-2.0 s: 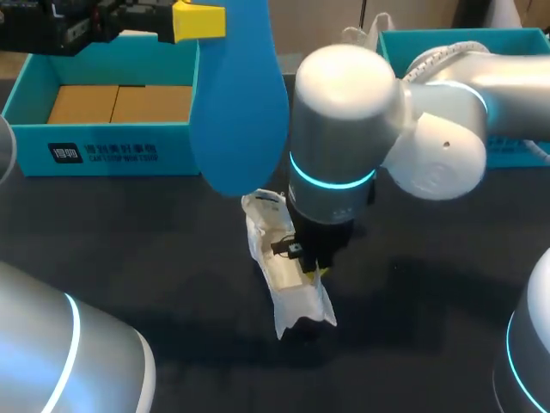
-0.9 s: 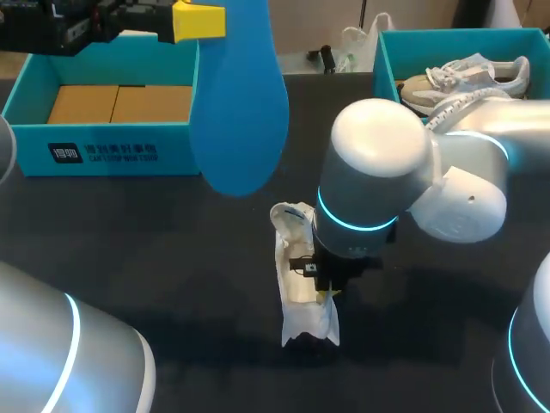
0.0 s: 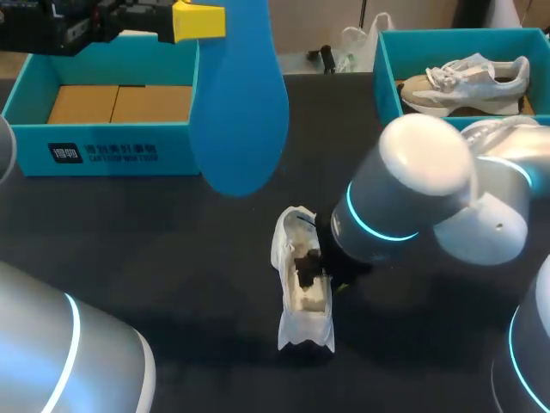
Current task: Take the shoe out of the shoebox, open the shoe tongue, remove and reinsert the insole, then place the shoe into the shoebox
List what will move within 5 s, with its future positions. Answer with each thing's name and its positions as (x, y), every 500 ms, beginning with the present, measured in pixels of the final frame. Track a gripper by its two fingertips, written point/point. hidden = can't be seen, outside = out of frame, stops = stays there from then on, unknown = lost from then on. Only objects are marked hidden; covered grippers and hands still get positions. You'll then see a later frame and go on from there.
black and blue insole: (238, 93) (238, 93) (238, 93) (238, 93) (238, 93) (239, 92) (241, 91) (243, 90) (244, 101) (240, 109) (235, 112)
robot's left gripper: (225, 23)/(224, 24) (225, 23)/(224, 24) (225, 23)/(224, 24) (225, 23)/(224, 24) (225, 23)/(224, 24) (225, 23)/(224, 24) (228, 41)/(227, 43) (233, 70)/(232, 73) (244, 113)/(244, 117) (227, 104)/(226, 107) (230, 122)/(230, 123)
robot's right gripper: (307, 288)/(332, 287) (310, 271)/(355, 263) (318, 243)/(361, 248) (335, 218)/(369, 232) (339, 185)/(369, 203) (332, 162)/(346, 197) (330, 144)/(335, 182) stops

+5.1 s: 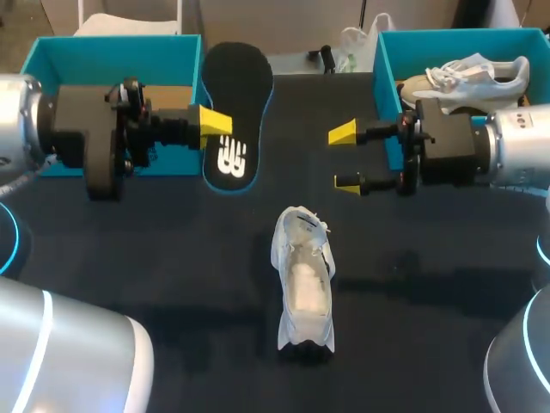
black and blue insole: (235, 116) (243, 148) (254, 172) (266, 180) (270, 186) (273, 192) (276, 196) stops
robot's left gripper: (231, 130)/(230, 131) (240, 158)/(240, 159) (253, 181)/(253, 182) (264, 187)/(264, 188) (269, 197)/(268, 198) (277, 206)/(277, 207) (278, 206)/(278, 207) (277, 207)/(277, 208) (276, 210)/(276, 211) (275, 212)/(275, 213) (274, 214)/(274, 214)
robot's right gripper: (329, 142)/(335, 181) (329, 143)/(335, 181) (329, 143)/(335, 181) (317, 152)/(320, 192) (300, 159)/(306, 198) (280, 163)/(290, 204) (280, 184)/(286, 207) (279, 184)/(284, 202) (277, 186)/(281, 199) (277, 192)/(278, 198) (277, 194)/(277, 196)

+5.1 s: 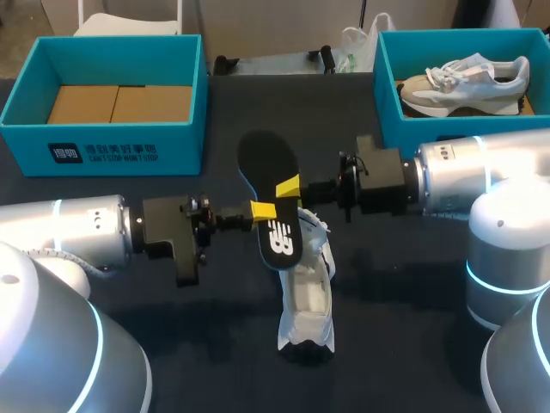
black and blue insole: (272, 199) (274, 207) (274, 213) stops
robot's left gripper: (274, 214)/(274, 215) (258, 199)/(251, 217) (226, 185)/(215, 210) (226, 160)/(205, 184) (234, 139)/(207, 162) (249, 127)/(213, 150) (265, 129)/(219, 140) (283, 138)/(231, 152) (294, 150)/(237, 155) (298, 146)/(242, 156) (269, 152)/(218, 176)
robot's right gripper: (277, 195)/(277, 196) (278, 204)/(279, 206) (277, 209)/(277, 210) stops

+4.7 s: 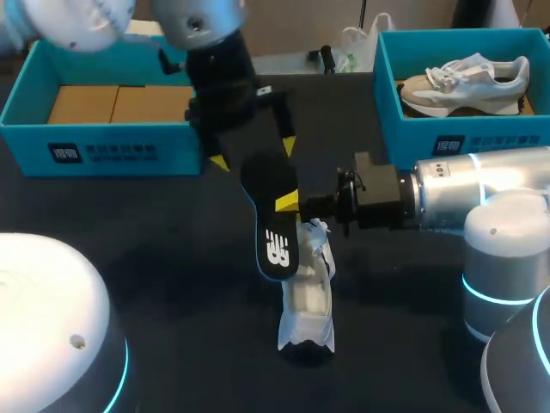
robot's left gripper: (286, 152)/(232, 165) (262, 151)/(215, 180) (242, 156)/(206, 193) (220, 156)/(206, 194) (227, 157)/(226, 195) (244, 174)/(244, 209) (262, 190)/(263, 210) (271, 187)/(271, 202) (275, 187)/(275, 197) (277, 187)/(276, 193) (278, 189)/(278, 191)

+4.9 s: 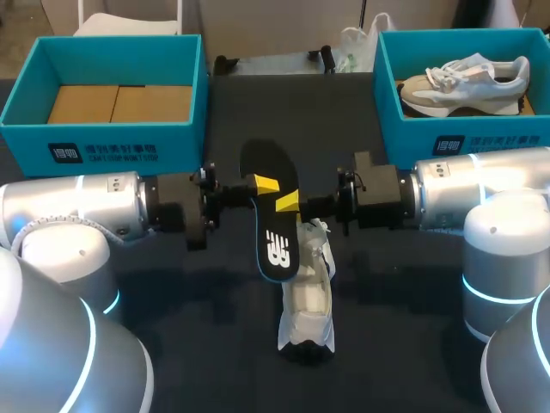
black and blue insole: (273, 210) (264, 230) (255, 249) (254, 268) (256, 286) (260, 303) (263, 318) (264, 334) (266, 340) (270, 343) (274, 345)
robot's left gripper: (278, 189)/(277, 191) (274, 194)/(274, 196) (262, 225)/(262, 227) (266, 238)/(265, 240) (273, 263)/(272, 266) (274, 283)/(273, 286) (279, 293)/(278, 296) (281, 311)/(280, 315) (283, 320)/(283, 323) (289, 328)/(289, 331) (293, 327)/(293, 330)
robot's right gripper: (276, 209)/(277, 210) (281, 192)/(289, 207) (312, 182)/(322, 200) (337, 210)/(350, 203) (345, 250)/(353, 224) (352, 276)/(358, 241) (341, 292)/(346, 250) (331, 311)/(339, 267) (326, 320)/(334, 277) (333, 318)/(339, 274) (346, 315)/(347, 271)

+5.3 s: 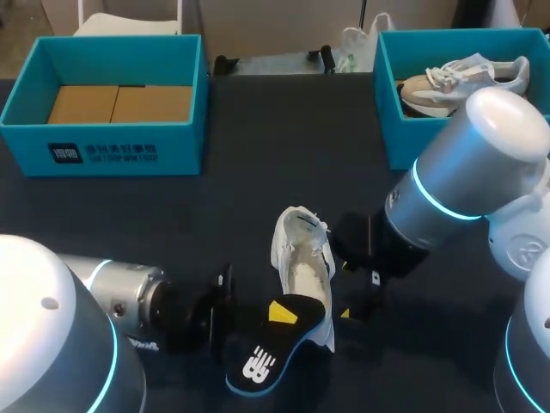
black and blue insole: (276, 342) (278, 334) (285, 328) (292, 323) (297, 318) (296, 316) (296, 314) (298, 311) (300, 308) (303, 307) (303, 304)
robot's left gripper: (295, 325)/(294, 328) (297, 319)/(297, 322) (305, 311)/(305, 315) (311, 310)/(311, 313) (315, 306)/(316, 310) (311, 304)/(311, 307) (313, 301)/(313, 304) (314, 301)/(314, 304) (307, 297)/(308, 300) stops

